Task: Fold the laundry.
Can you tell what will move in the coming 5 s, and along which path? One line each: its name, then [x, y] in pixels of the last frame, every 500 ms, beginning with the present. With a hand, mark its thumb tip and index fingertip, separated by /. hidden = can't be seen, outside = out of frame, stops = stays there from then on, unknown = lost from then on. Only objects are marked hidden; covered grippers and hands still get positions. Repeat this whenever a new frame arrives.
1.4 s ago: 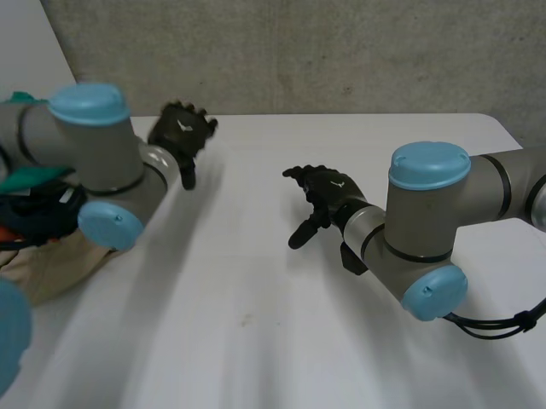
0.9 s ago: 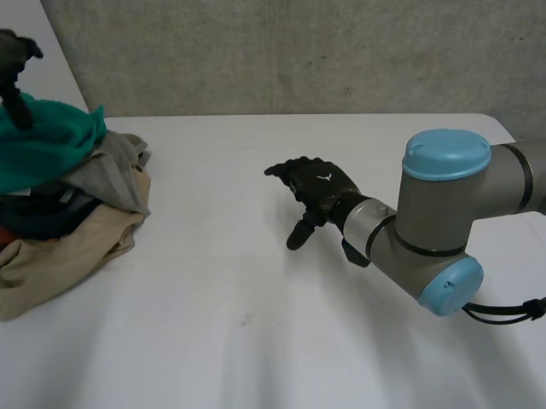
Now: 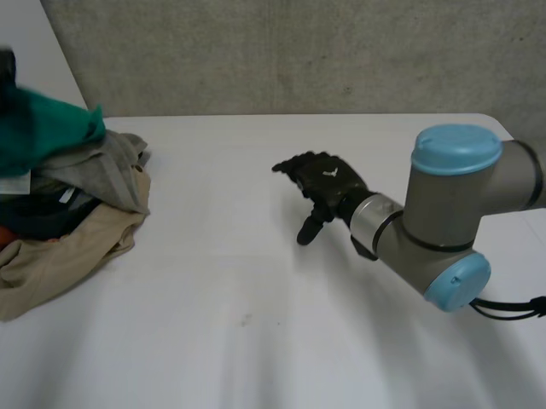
green towel: [31, 131] [219, 191] [291, 212] [286, 206] [281, 201] [289, 201] [300, 204] [303, 207] [303, 207] [302, 144] [301, 80]
left robot hand: [4, 109]/[12, 87] [221, 162]/[233, 138] [275, 175]/[286, 150] [219, 160]/[229, 135] [163, 146]/[172, 121] [156, 192]/[167, 157] [161, 254]/[175, 206] [195, 254]/[210, 195] [186, 232]/[201, 194] outside outside
right robot hand: [301, 243]/[274, 169] [386, 157]/[374, 73] [408, 133]/[401, 53] [387, 151]/[379, 86] [366, 169]/[356, 118] [385, 212]/[367, 166] [414, 262]/[386, 218] [406, 257]/[369, 211] [391, 273]/[352, 233] outside outside

